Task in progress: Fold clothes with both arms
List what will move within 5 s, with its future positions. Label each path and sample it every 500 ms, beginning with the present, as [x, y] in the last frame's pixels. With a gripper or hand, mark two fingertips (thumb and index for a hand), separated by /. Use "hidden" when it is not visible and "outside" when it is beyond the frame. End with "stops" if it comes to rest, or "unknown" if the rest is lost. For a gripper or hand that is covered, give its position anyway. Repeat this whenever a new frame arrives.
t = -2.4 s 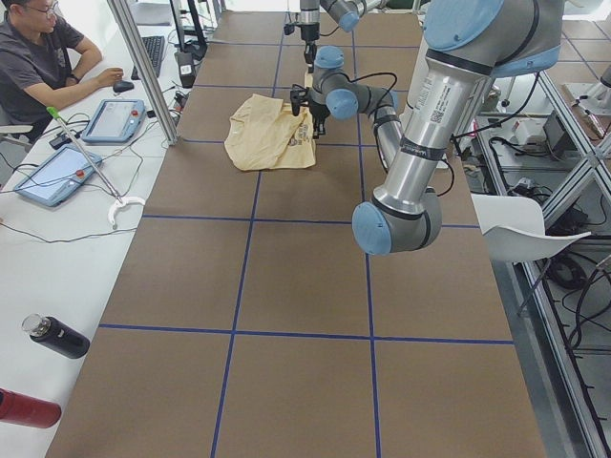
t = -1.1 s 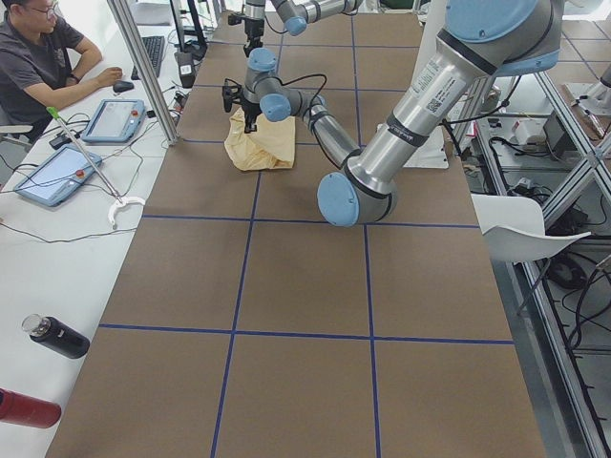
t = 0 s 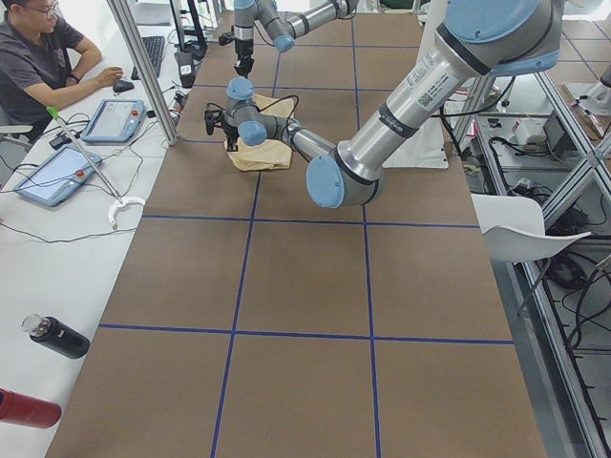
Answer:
robot's left gripper: [230, 150]/[230, 149] [235, 156]/[235, 156] [235, 162]/[235, 161] [230, 162]/[230, 161] [227, 160]/[227, 160] [225, 163]/[225, 163] [223, 158]/[223, 157] [226, 160]/[225, 154] [227, 164]/[224, 146] [228, 158]/[226, 139] [229, 157]/[226, 138]
robot's right gripper: [245, 84]/[245, 84] [248, 92]/[248, 92] [248, 93]/[248, 93] [246, 91]/[246, 91] [241, 93]/[241, 93] [240, 94]/[240, 94] [241, 98]/[241, 98] [241, 98]/[241, 98] [241, 99]/[246, 92] [259, 93]/[264, 86] [279, 100]/[283, 93]

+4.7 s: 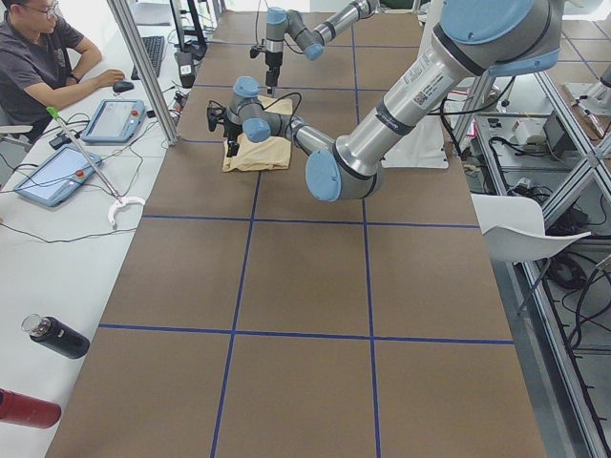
pale yellow shirt: [259, 133] [259, 133] [259, 133] [260, 133] [265, 129] [283, 122] [301, 115] [316, 112] [328, 113] [336, 114] [336, 114]
robot's left gripper: [229, 156]/[226, 138] [229, 158]/[227, 139] [229, 159]/[227, 141] [229, 159]/[227, 140] [229, 159]/[227, 140] [230, 157]/[227, 138] [230, 156]/[228, 138] [232, 157]/[230, 138] [235, 158]/[233, 139] [258, 152]/[256, 132] [305, 144]/[300, 124]
robot's right gripper: [271, 95]/[276, 88] [283, 105]/[287, 97] [286, 108]/[290, 101] [288, 109]/[290, 105] [290, 108]/[291, 107] [305, 96]/[305, 95] [333, 84]/[333, 84] [366, 89]/[367, 88] [369, 95]/[372, 89] [338, 91]/[344, 83] [305, 78]/[313, 73]

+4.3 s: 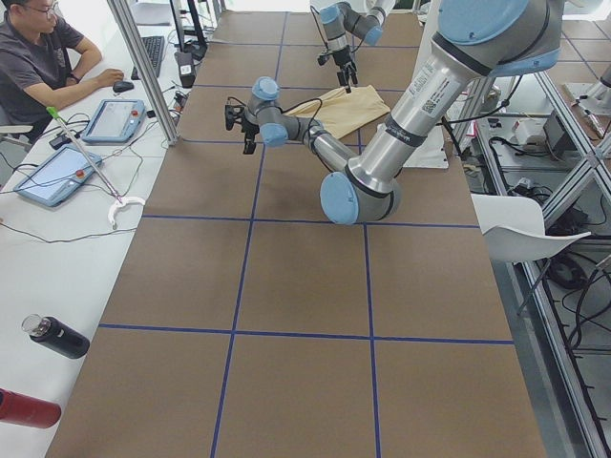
hand on the right: [67, 88]/[61, 91] [67, 88]/[61, 91] [67, 88]/[61, 91] [63, 76]/[58, 77] [51, 36]/[48, 31] [45, 12]/[42, 3] [46, 13]/[43, 5] [48, 14]/[44, 6] [48, 14]/[46, 6] [46, 12]/[47, 3] [49, 33]/[52, 28]
robot's left gripper: [246, 153]/[244, 133] [291, 147]/[287, 127] [321, 146]/[316, 127] [322, 146]/[317, 128] [321, 147]/[316, 130] stops
robot's right gripper: [350, 94]/[355, 86] [314, 83]/[321, 78] [296, 71]/[303, 67] stops

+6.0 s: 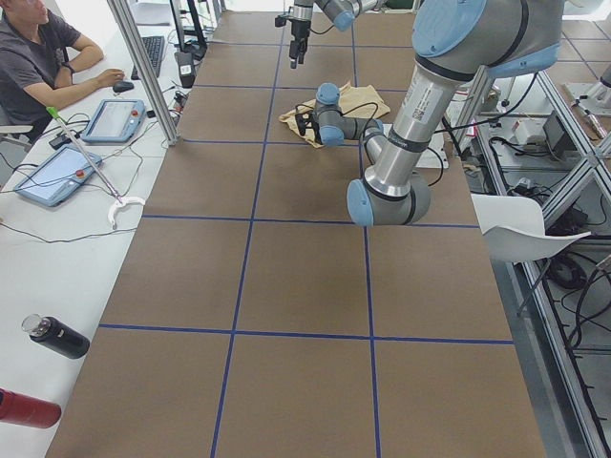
pale yellow shirt: [336, 114] [333, 115] [330, 117] [327, 119] [315, 126] [303, 132] [294, 135] stops
hand on the left: [117, 79]/[125, 76] [108, 77]/[116, 75] [99, 74]/[107, 73] [89, 72]/[98, 72] [57, 85]/[65, 87] [29, 96]/[35, 101] outside outside outside outside outside
hand on the right: [58, 87]/[63, 91] [68, 81]/[75, 83] [78, 75]/[86, 75] [88, 70]/[97, 67] outside outside outside outside outside outside outside
robot's left gripper: [316, 141]/[316, 141] [311, 141]/[311, 141] [303, 142]/[303, 142] [290, 144]/[290, 144] [270, 148]/[270, 148] [253, 151]/[253, 150] [242, 150]/[242, 150] [238, 149]/[238, 148] [237, 149]/[236, 135] [259, 143]/[259, 122] [269, 131]/[269, 108]
robot's right gripper: [294, 70]/[300, 65] [294, 70]/[301, 65] [294, 70]/[301, 65] [294, 70]/[301, 65] [294, 70]/[300, 65] [294, 70]/[300, 65] [294, 70]/[300, 65] [294, 70]/[300, 65] [298, 76]/[304, 71] [302, 82]/[308, 76] [303, 83]/[309, 77]

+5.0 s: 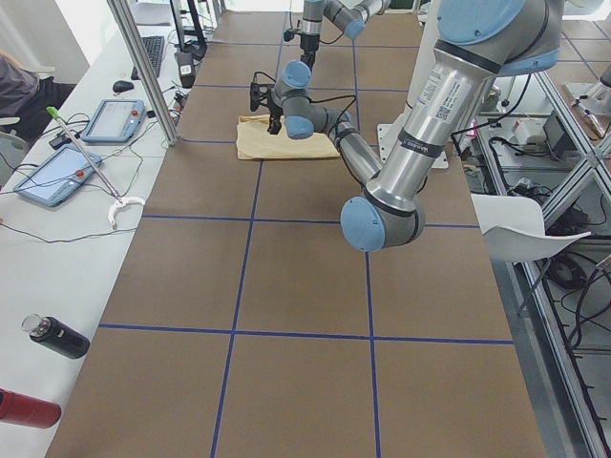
hand on the right: outside outside [38, 70]/[47, 75] [46, 73]/[55, 78] [55, 77]/[64, 82] [63, 80]/[73, 85] stops
robot's left gripper: [269, 131]/[269, 108] [273, 136]/[272, 113] [301, 143]/[295, 121] [326, 151]/[316, 133] [328, 157]/[318, 140] [334, 158]/[324, 141] [339, 159]/[330, 143] [339, 157]/[331, 143] [335, 150]/[334, 148] [336, 144]/[335, 143] [336, 141]/[335, 141]

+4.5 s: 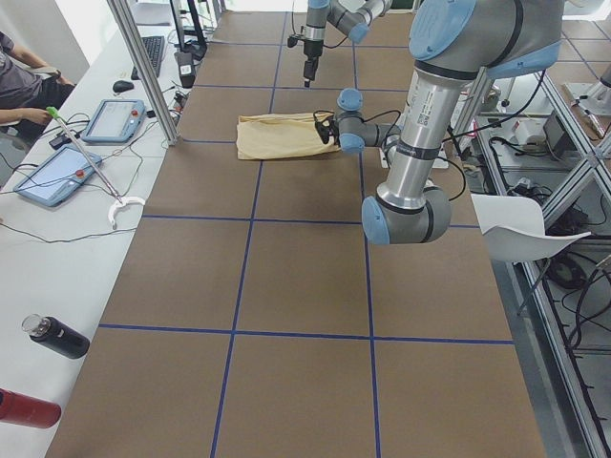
robot's right gripper: [307, 88]/[312, 82] [310, 91]/[314, 84] [317, 99]/[321, 91] [325, 107]/[329, 98] [327, 117]/[332, 108] [329, 121]/[334, 111] stops

